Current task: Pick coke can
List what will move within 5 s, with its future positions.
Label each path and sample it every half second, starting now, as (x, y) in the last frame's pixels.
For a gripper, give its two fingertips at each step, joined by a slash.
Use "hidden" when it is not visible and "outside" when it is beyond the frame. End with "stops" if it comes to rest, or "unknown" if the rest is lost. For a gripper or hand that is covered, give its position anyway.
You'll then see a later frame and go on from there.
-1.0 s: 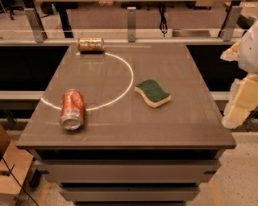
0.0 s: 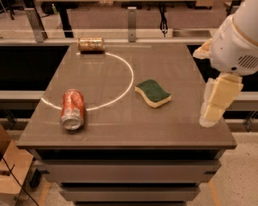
red coke can: (72, 109) (72, 109) (72, 109) (72, 109) (72, 109) (72, 109) (72, 109) (72, 110) (71, 111) (73, 106) (81, 93)
robot gripper: (205, 124)/(194, 55) (184, 125)/(172, 59) (162, 126)/(150, 62) (137, 126)/(124, 67) (111, 127)/(99, 75) (93, 129)/(80, 81) (82, 128)/(69, 82) (76, 128)/(64, 84) (71, 130)/(62, 90) (75, 124)/(66, 87) (83, 110)/(73, 74)

